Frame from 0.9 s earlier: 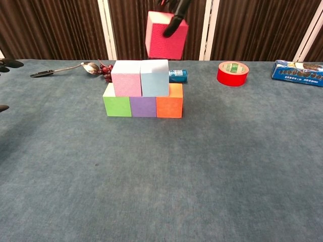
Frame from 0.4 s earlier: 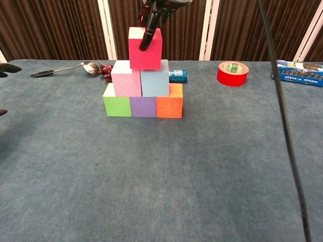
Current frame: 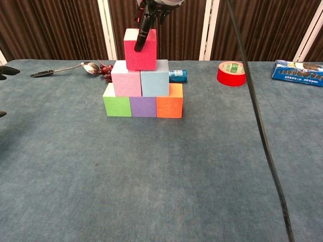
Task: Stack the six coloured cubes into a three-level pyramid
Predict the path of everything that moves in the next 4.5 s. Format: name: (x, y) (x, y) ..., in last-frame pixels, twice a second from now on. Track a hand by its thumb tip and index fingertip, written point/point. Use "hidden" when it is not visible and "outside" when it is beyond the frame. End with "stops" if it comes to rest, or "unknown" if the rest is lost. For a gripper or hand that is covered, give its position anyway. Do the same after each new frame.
left robot hand: (6, 113)/(19, 72) (6, 115)/(19, 75) (6, 117)/(19, 77) (6, 119)/(19, 79) (7, 119)/(21, 79) (8, 119)/(22, 79) (8, 119)/(22, 79) (8, 120)/(22, 80) (9, 121)/(22, 81) outside
right robot hand: (137, 50)/(138, 38) (132, 51)/(134, 39) (131, 52)/(134, 40) (132, 53)/(135, 41) (134, 53)/(136, 41) (136, 53)/(138, 40) (136, 52)/(138, 40) (136, 53)/(138, 41) (137, 55)/(139, 40) (157, 45)/(156, 20)

